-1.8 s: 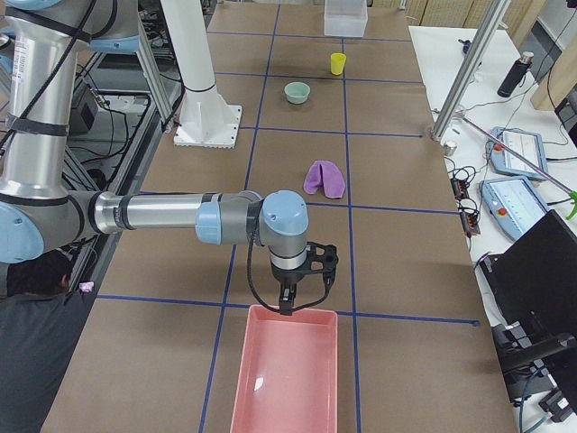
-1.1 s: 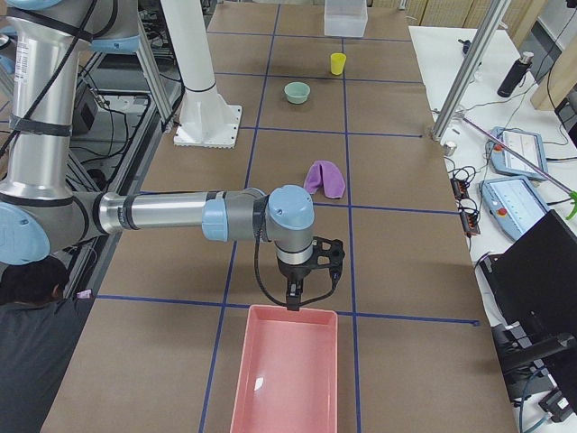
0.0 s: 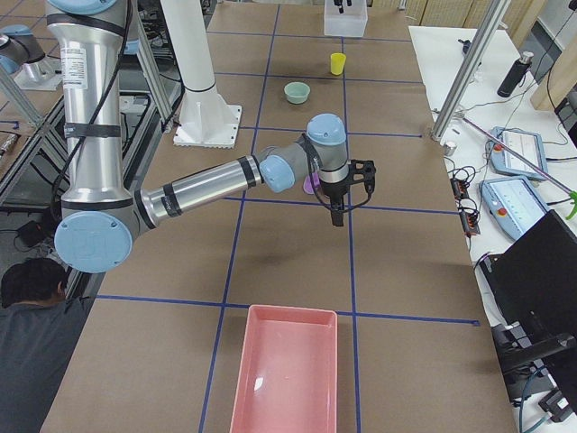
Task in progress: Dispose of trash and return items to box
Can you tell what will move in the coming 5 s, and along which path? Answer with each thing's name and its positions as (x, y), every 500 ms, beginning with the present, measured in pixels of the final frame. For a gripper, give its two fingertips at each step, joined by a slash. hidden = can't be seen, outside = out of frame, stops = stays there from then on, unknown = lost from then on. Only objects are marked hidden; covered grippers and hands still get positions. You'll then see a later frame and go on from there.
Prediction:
yellow cup: (338, 63) (338, 63) (338, 63) (339, 63) (339, 64) (340, 64) (346, 51) (354, 32) (354, 18) (351, 6) (349, 5)
robot's left gripper: outside (356, 28)/(352, 36) (355, 43)/(352, 50) (351, 45)/(348, 51) (351, 43)/(347, 49) (352, 47)/(350, 50) (356, 43)/(355, 44) (368, 11)/(368, 11) outside outside outside

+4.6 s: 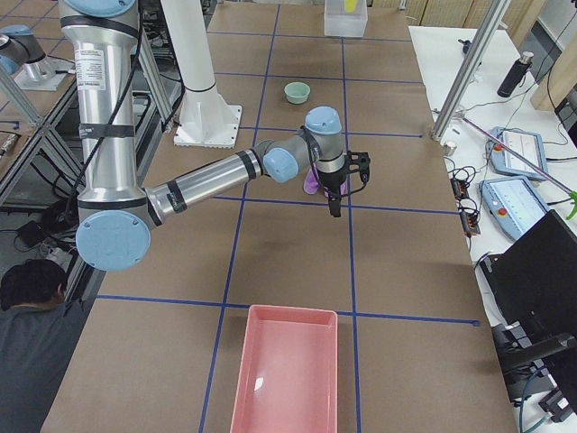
yellow cup: (351, 3) (348, 6) (345, 10) (342, 13) (339, 14) (336, 14) (336, 14) (338, 14) stops
robot's left gripper: outside outside outside outside outside outside (359, 3)/(358, 8) (335, 47)/(333, 54) (317, 68)/(314, 75) (310, 77)/(308, 81) (310, 78)/(310, 78)

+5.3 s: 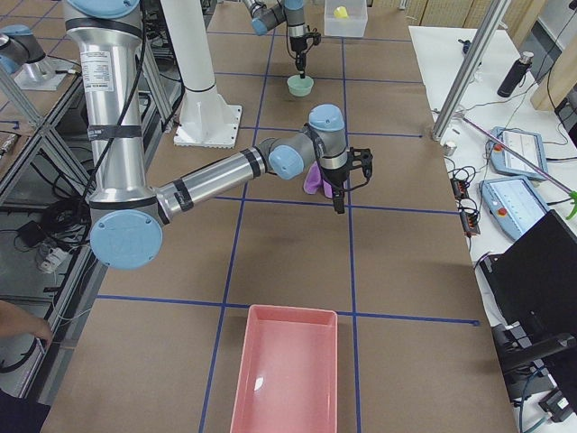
pale green bowl: (300, 85) (329, 47) (356, 10) (356, 10) (357, 9) (355, 13) (353, 19) stops
robot's left gripper: (313, 65)/(313, 65) (348, 20)/(348, 20) outside outside outside outside outside outside outside outside outside
robot's right gripper: (340, 190)/(341, 212) (340, 190)/(341, 212) (340, 190)/(342, 211) (342, 190)/(343, 211) (343, 188)/(345, 210) (344, 189)/(346, 210) (344, 188)/(346, 209) (346, 170)/(345, 191) (341, 146)/(336, 164) (335, 140)/(331, 157) (330, 145)/(326, 161)

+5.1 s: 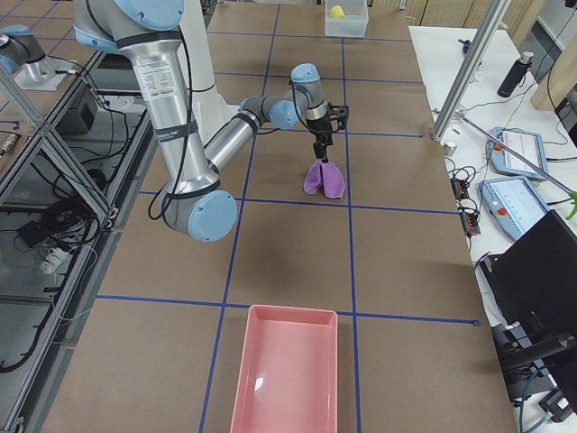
purple cloth: (325, 179) (325, 179) (325, 179) (326, 178) (329, 176) (329, 198) (319, 242) (292, 310) (283, 338) (282, 350) (281, 362)
robot's right gripper: (330, 147)/(325, 163) (321, 155)/(316, 169) (318, 162)/(316, 168) (322, 163)/(322, 163) (331, 155)/(331, 155) (332, 168)/(332, 168) (323, 213)/(323, 214) (289, 291)/(289, 291) (267, 340)/(267, 341) (272, 347)/(272, 352) (286, 327)/(287, 355)

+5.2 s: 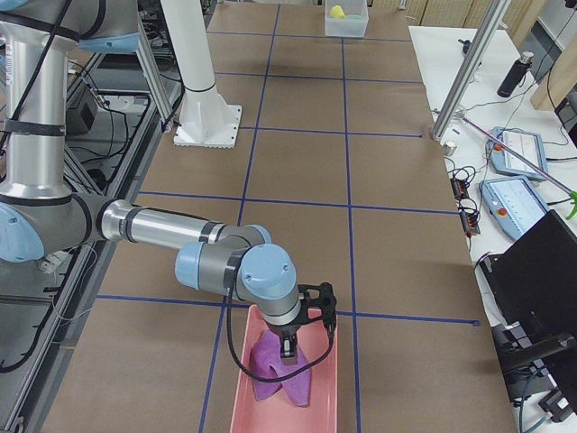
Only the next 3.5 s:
robot's right gripper: (300, 313)/(301, 347) (335, 267)/(334, 300) (325, 269)/(327, 299) stops

